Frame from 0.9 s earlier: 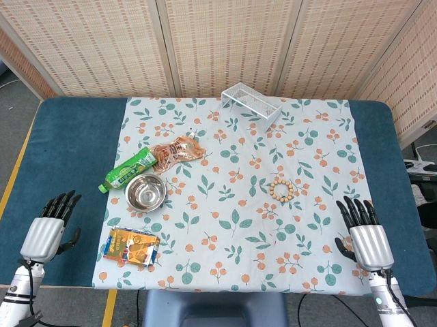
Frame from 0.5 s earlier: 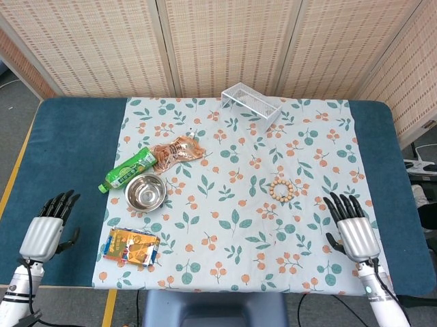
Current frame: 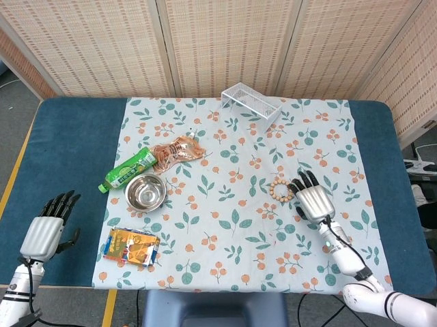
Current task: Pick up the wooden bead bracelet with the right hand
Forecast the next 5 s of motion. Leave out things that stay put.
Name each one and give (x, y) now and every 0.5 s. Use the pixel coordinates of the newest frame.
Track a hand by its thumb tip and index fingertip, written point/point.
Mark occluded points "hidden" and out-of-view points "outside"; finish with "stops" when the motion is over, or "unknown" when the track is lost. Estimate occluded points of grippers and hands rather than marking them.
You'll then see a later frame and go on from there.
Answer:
wooden bead bracelet: (281, 190) (281, 190) (281, 191) (278, 193) (272, 198) (261, 198) (258, 209) (249, 221) stops
right robot hand: (297, 208)/(289, 185) (289, 207)/(282, 189) (284, 205)/(279, 191) (281, 200)/(280, 191) (275, 202)/(271, 197) (260, 202)/(250, 208) (260, 213)/(249, 219) (255, 225)/(242, 232) stops

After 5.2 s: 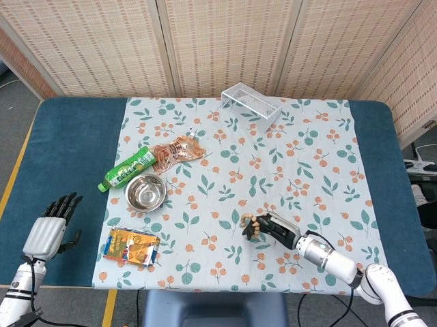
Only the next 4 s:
wooden bead bracelet: (250, 225) (251, 225) (251, 225) (252, 222) (260, 213) (275, 199) (282, 198) (286, 200) (286, 200)
right robot hand: (255, 225)/(243, 234) (252, 225)/(243, 234) (254, 225)/(243, 235) (257, 226)/(244, 232) (264, 219)/(252, 224) (277, 208)/(270, 202) (292, 217)/(277, 196) (314, 224)/(299, 191) (330, 223)/(324, 186)

